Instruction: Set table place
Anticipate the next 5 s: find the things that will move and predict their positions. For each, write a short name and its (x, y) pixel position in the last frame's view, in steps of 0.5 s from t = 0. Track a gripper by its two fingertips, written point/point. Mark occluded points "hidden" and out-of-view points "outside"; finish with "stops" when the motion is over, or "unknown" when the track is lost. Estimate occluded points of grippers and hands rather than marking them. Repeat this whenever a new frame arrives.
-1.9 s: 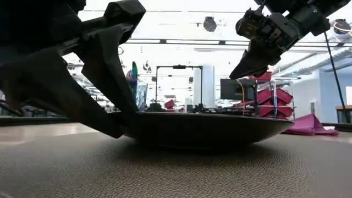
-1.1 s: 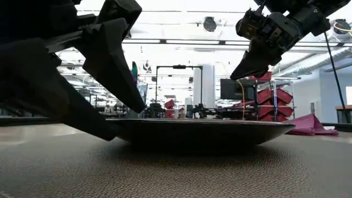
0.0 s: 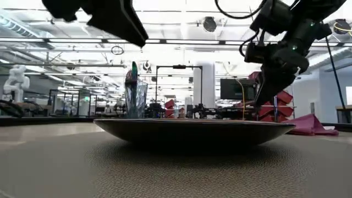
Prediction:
magenta cloth napkin: (301, 127) (301, 127) (300, 127) (299, 126) (298, 126) (285, 120) (243, 101) (237, 92) (215, 72) (173, 62) (140, 75)
left gripper: (142, 45)/(146, 38) (133, 54)/(139, 47) (131, 57)/(137, 50) (130, 56)/(136, 49) (128, 55)/(135, 48) (129, 55)/(135, 48) (130, 60)/(135, 52) (123, 65)/(127, 55) (92, 38)/(95, 30) (62, 29)/(67, 25) (51, 32)/(56, 28)
right gripper: (254, 103)/(259, 107) (263, 124)/(272, 127) (256, 127)/(266, 129) (258, 127)/(266, 129) (260, 127)/(266, 129) (259, 116)/(263, 118) (244, 80)/(248, 82) (238, 70)/(242, 73) (220, 52)/(223, 55) (177, 40)/(180, 44) (151, 50)/(155, 54)

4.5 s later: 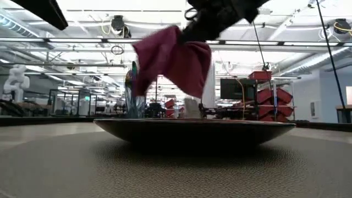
magenta cloth napkin: (173, 62) (140, 75) (106, 88) (73, 101) (84, 114) (87, 107) (98, 97) (102, 98) (101, 97) (107, 101) (111, 104)
left gripper: (62, 29)/(67, 25) (51, 32)/(56, 28) (39, 35)/(45, 31) (28, 37)/(34, 35) (39, 33)/(44, 30) (53, 38)/(57, 35) (70, 44)/(74, 39) (88, 43)/(92, 37) (102, 61)/(106, 56) (110, 75)/(114, 71) (113, 82)/(116, 79)
right gripper: (177, 40)/(180, 44) (151, 50)/(155, 54) (125, 60)/(129, 63) (100, 69)/(104, 73) (112, 87)/(116, 91) (110, 77)/(114, 81) (113, 61)/(116, 66) (112, 66)/(115, 70) (109, 68)/(113, 71) (114, 74)/(118, 77) (116, 79)/(120, 81)

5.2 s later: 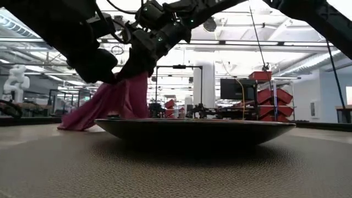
magenta cloth napkin: (110, 105) (109, 105) (109, 105) (107, 104) (102, 104) (88, 101) (74, 90) (76, 73) (82, 68) (85, 74) (88, 81)
left gripper: (114, 84)/(117, 80) (100, 89)/(104, 85) (87, 94)/(90, 91) (74, 99)/(77, 95) (66, 100)/(69, 96) (54, 87)/(58, 83) (40, 69)/(44, 65) (35, 35)/(40, 31) (33, 24)/(37, 20) (28, 38)/(32, 34) (26, 53)/(30, 49)
right gripper: (114, 79)/(118, 82) (116, 80)/(120, 83) (118, 80)/(122, 83) (120, 81)/(124, 84) (126, 84)/(129, 87) (115, 78)/(119, 82) (106, 60)/(110, 65) (110, 31)/(114, 35) (117, 22)/(120, 26) (120, 29)/(123, 33) (122, 40)/(126, 44)

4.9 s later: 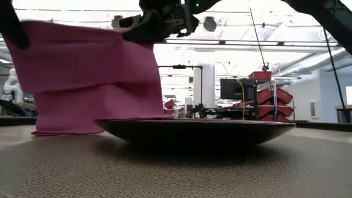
magenta cloth napkin: (88, 78) (88, 92) (88, 106) (88, 108) (91, 106) (96, 106) (97, 111) (98, 118) (95, 120) (91, 123) (88, 126)
left gripper: (24, 48)/(29, 44) (33, 71)/(38, 67) (42, 94)/(47, 91) (54, 94)/(58, 90) (58, 89)/(62, 85) (57, 92)/(61, 88) (56, 100)/(60, 97) (54, 106)/(61, 97) (56, 112)/(62, 105) (58, 118)/(62, 114) (59, 124)/(63, 122)
right gripper: (122, 35)/(125, 39) (123, 61)/(127, 65) (125, 87)/(128, 91) (119, 90)/(122, 94) (122, 89)/(125, 92) (130, 89)/(133, 93) (138, 103)/(142, 106) (136, 100)/(146, 106) (139, 102)/(147, 107) (141, 104)/(147, 108) (144, 106)/(147, 109)

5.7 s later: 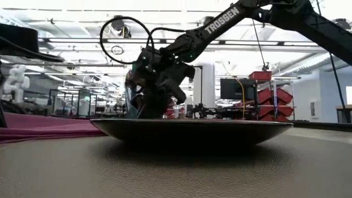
dark round plate: (191, 134) (191, 134) (190, 134) (190, 134) (189, 133) (182, 133) (181, 133) (182, 133) (182, 134) (178, 136) (179, 135)
round grey-brown leather placemat: (186, 165) (186, 165) (185, 165) (185, 165) (184, 165) (178, 164) stops
left gripper: (3, 128)/(7, 127) (1, 129)/(4, 127) (0, 129)/(2, 127) (1, 130)/(3, 128) (4, 129)/(8, 126) (6, 125)/(13, 120) (35, 113)/(40, 108) (76, 110)/(81, 106) (96, 122)/(102, 119) (91, 127)/(98, 124) (82, 127)/(89, 124)
right gripper: (134, 120)/(139, 124) (130, 116)/(134, 119) (126, 113)/(130, 116) (121, 116)/(125, 119) (114, 120)/(119, 123) (102, 113)/(106, 116) (118, 117)/(123, 120) (139, 122)/(144, 125) (152, 125)/(158, 127) (164, 126)/(170, 127) (177, 126)/(183, 128)

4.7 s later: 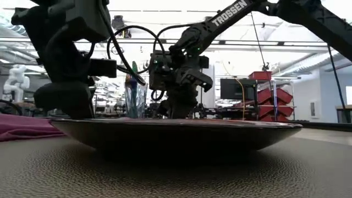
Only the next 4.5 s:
dark round plate: (176, 137) (182, 134) (186, 131) stops
round grey-brown leather placemat: (173, 167) (179, 165) (190, 163) (198, 158) stops
left gripper: (88, 127)/(95, 125) (77, 126)/(84, 124) (74, 126)/(81, 124) (63, 109)/(68, 106) (19, 110)/(24, 107) (5, 125)/(7, 121) (0, 128)/(4, 124) (10, 119)/(16, 116) (51, 69)/(56, 66) (87, 27)/(91, 24)
right gripper: (170, 126)/(176, 128) (181, 126)/(187, 128) (191, 126)/(196, 128) (185, 109)/(189, 111) (176, 91)/(180, 94) (172, 89)/(177, 91) (169, 87)/(173, 89) (167, 86)/(172, 88) (173, 46)/(177, 48) (185, 24)/(188, 26)

